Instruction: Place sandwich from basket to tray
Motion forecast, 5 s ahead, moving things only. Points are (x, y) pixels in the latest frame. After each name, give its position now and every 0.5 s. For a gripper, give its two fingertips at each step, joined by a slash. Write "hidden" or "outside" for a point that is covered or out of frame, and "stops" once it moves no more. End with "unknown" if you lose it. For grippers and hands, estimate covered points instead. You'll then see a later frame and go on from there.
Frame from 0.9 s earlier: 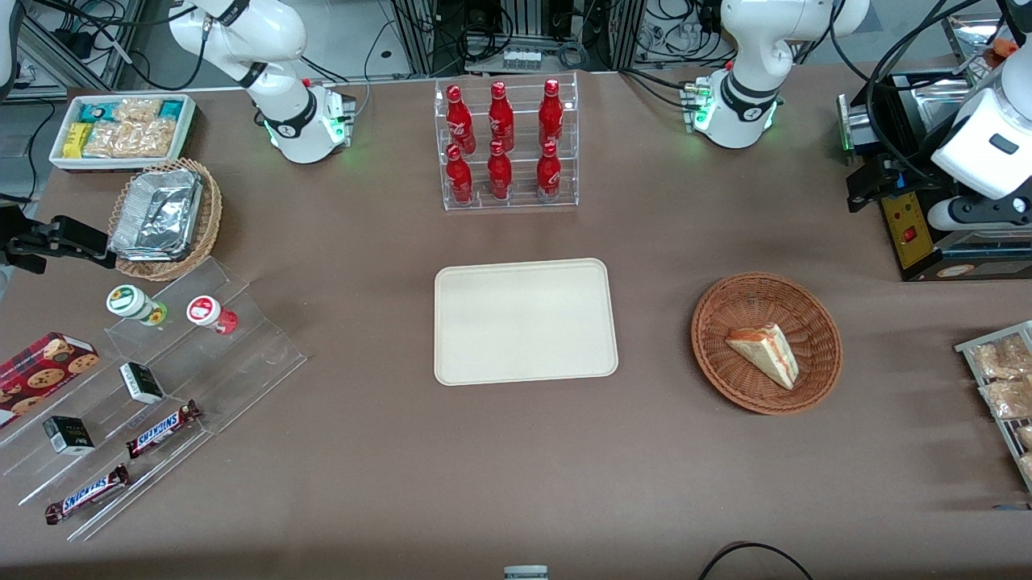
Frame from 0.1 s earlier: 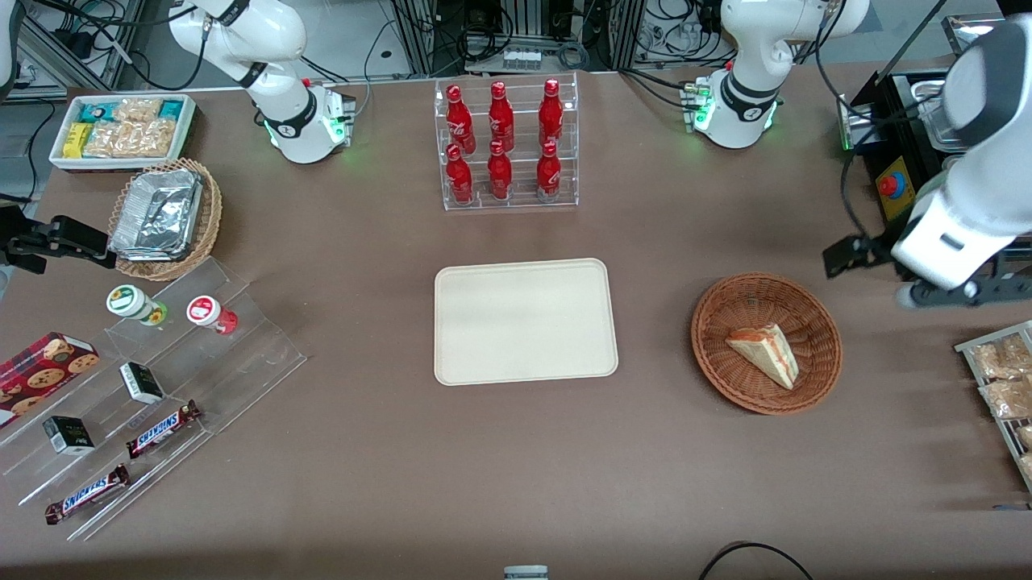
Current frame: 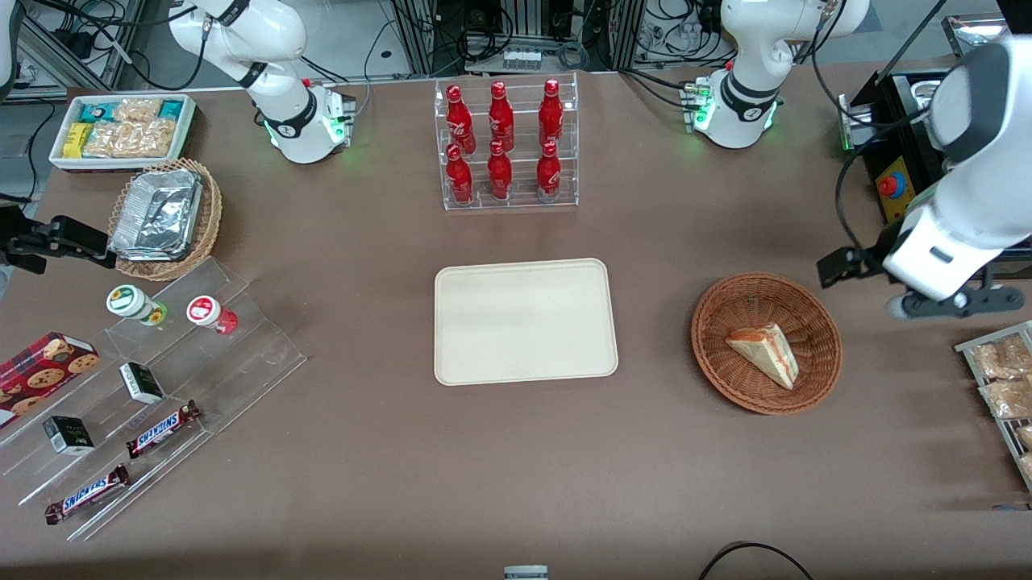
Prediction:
triangular sandwich: (766, 353) (766, 353) (766, 353) (766, 353) (766, 353) (766, 353) (764, 352) (763, 352) (749, 350) (676, 344) (583, 337)
gripper: (824, 284)/(886, 279) (793, 318)/(844, 305) (778, 335)/(820, 313) (774, 347)/(811, 324) (765, 350)/(799, 326) (756, 347)/(789, 323) (753, 350)/(784, 327) (762, 351)/(775, 341) (760, 339)/(766, 335) (674, 323)/(682, 321) (572, 310)/(580, 309)

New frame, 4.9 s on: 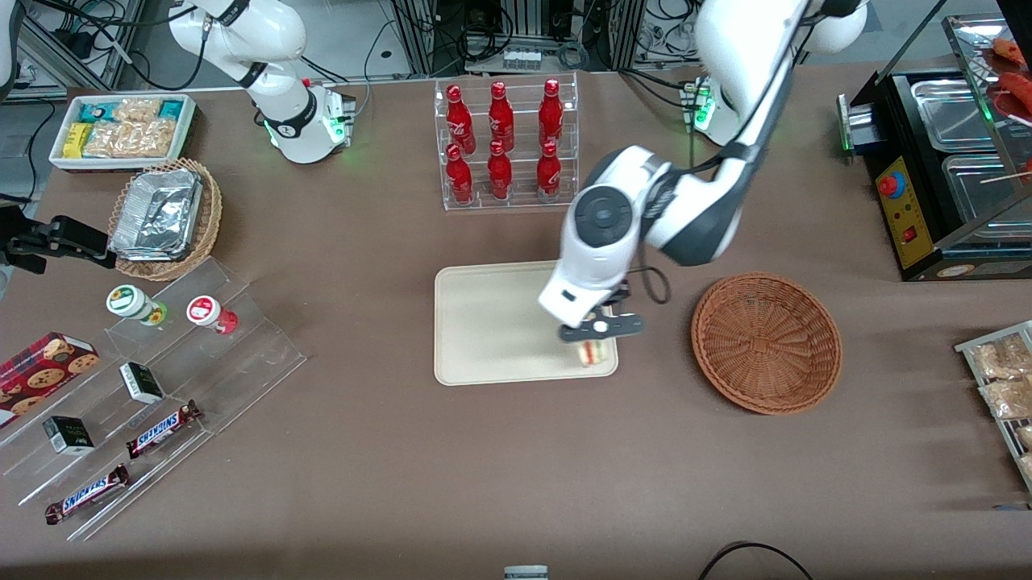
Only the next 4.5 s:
triangular sandwich: (590, 338) (539, 327) (532, 324) (526, 322) stops
gripper: (582, 311)/(590, 309) (533, 303)/(541, 303) (517, 303)/(524, 303) (508, 304)/(528, 304) (515, 294)/(564, 292) (619, 281)/(676, 266) (722, 260)/(784, 248) (818, 237)/(884, 229) (856, 229)/(923, 223) (863, 217)/(930, 211)

